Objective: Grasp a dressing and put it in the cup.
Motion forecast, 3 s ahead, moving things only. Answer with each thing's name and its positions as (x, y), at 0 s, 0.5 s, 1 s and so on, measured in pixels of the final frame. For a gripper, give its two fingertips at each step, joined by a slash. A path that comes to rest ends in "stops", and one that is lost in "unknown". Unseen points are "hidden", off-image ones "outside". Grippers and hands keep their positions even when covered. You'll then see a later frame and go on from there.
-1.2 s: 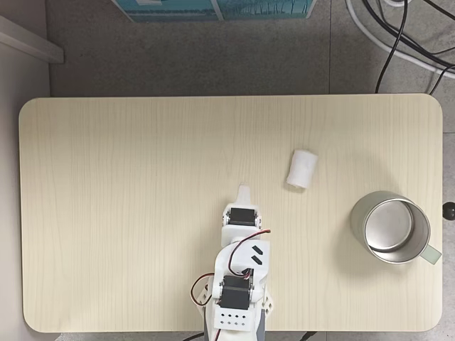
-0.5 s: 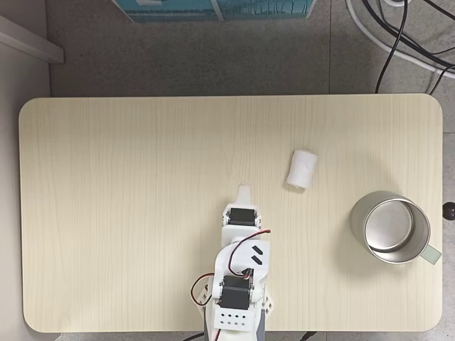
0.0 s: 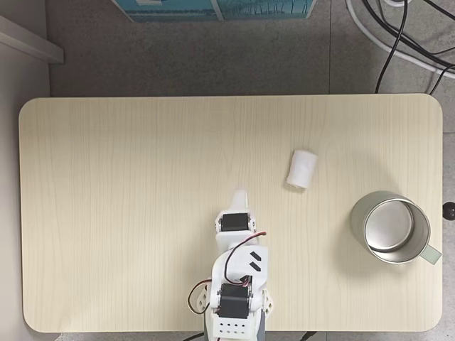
white gauze roll: (301, 169) (301, 169) (301, 169) (304, 174) (338, 208) (390, 233) hidden
white robot gripper: (240, 188)/(241, 191) (282, 166)/(302, 179) (287, 162)/(312, 175) (290, 167)/(313, 179) (325, 200)/(345, 217) (384, 224)/(395, 244) (379, 217)/(403, 244)

